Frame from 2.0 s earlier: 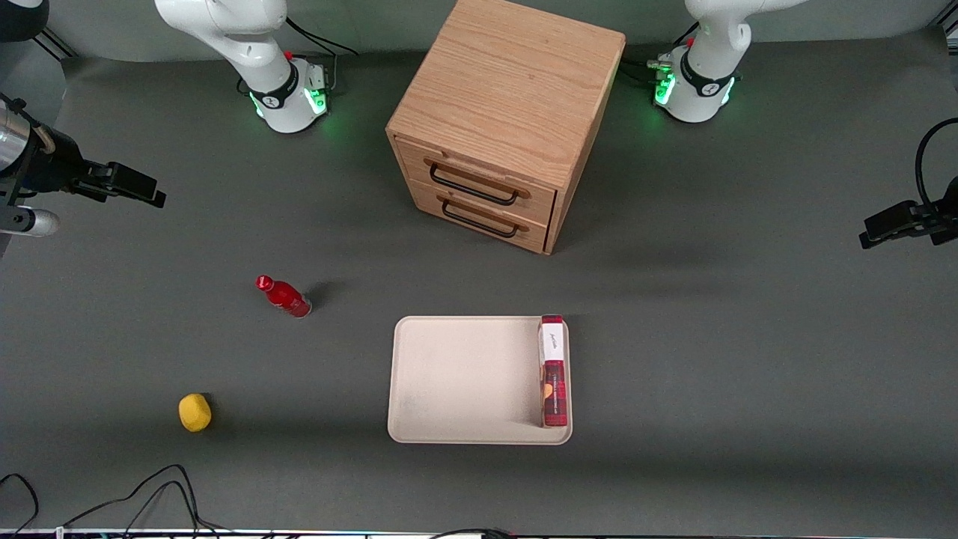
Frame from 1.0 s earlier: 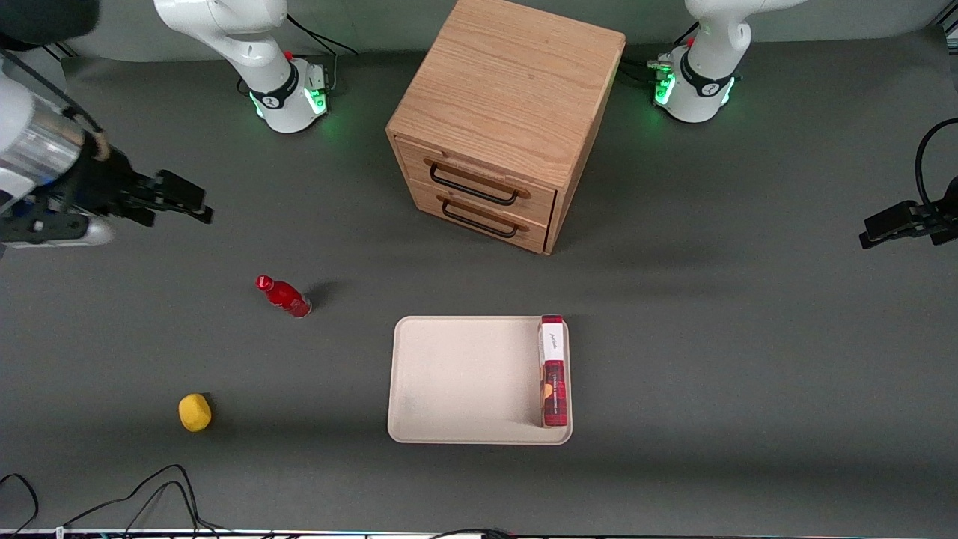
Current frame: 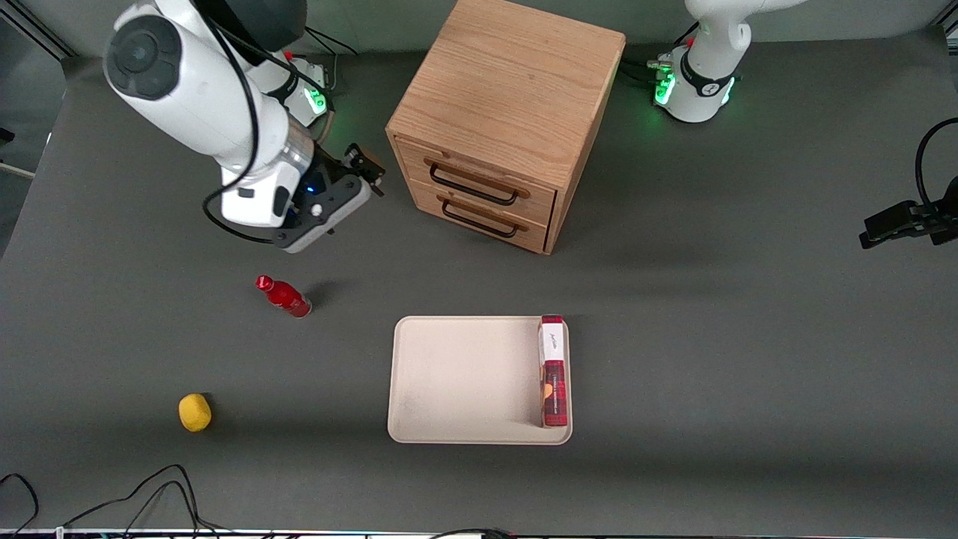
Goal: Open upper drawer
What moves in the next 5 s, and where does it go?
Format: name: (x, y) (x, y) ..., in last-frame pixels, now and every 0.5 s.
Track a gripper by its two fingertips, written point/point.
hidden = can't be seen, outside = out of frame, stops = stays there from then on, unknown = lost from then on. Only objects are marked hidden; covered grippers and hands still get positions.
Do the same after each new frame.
gripper: (330, 227)/(376, 193) (390, 233)/(429, 194) (432, 218)/(464, 177) (437, 224)/(467, 185) (449, 219)/(475, 180) (448, 221)/(472, 181) (445, 223)/(470, 183) (445, 227)/(469, 187) (446, 231)/(469, 192) (445, 236)/(469, 197) (439, 247)/(464, 208)

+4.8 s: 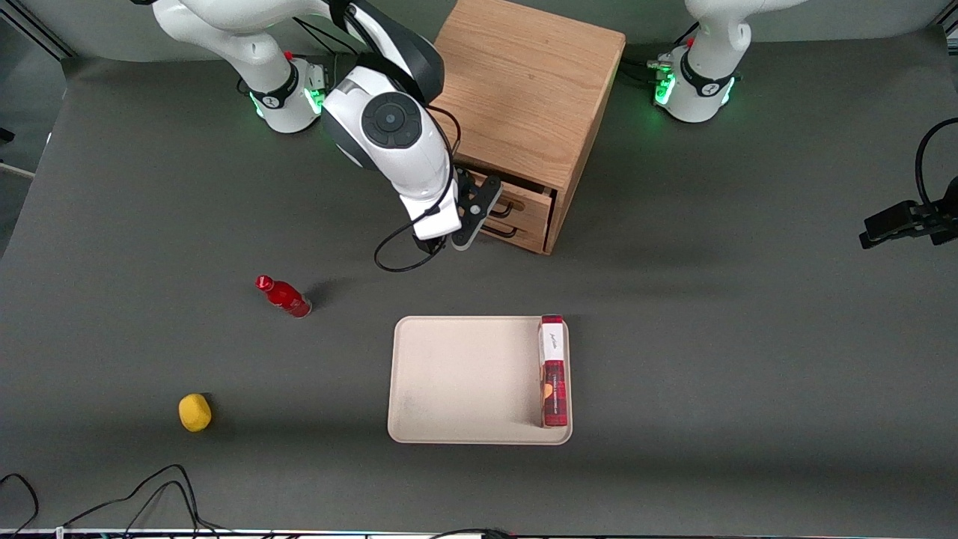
wooden upper drawer with black handle: (498, 133) (493, 144) (489, 155) (483, 168) (478, 179) (474, 189) (470, 197) (465, 207) (460, 217) (456, 224) (454, 227)
gripper: (441, 244)/(465, 204) (432, 256)/(457, 216) (428, 270)/(454, 231) (423, 281)/(450, 242) (417, 291)/(444, 251) (411, 306)/(439, 266) (406, 318)/(435, 278) (402, 326)/(431, 286) (393, 336)/(424, 296) (386, 343)/(418, 304) (384, 347)/(416, 307)

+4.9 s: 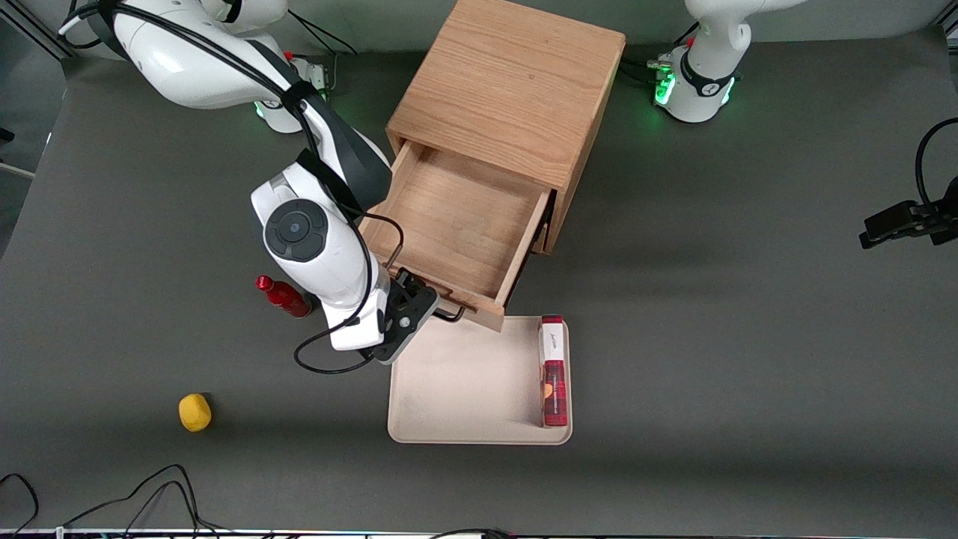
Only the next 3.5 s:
gripper: (384, 347)/(416, 307) (382, 346)/(414, 306) (387, 341)/(418, 301) (390, 330)/(422, 290) (374, 323)/(407, 282) (332, 299)/(373, 259) (271, 252)/(319, 216) (174, 225)/(225, 203)

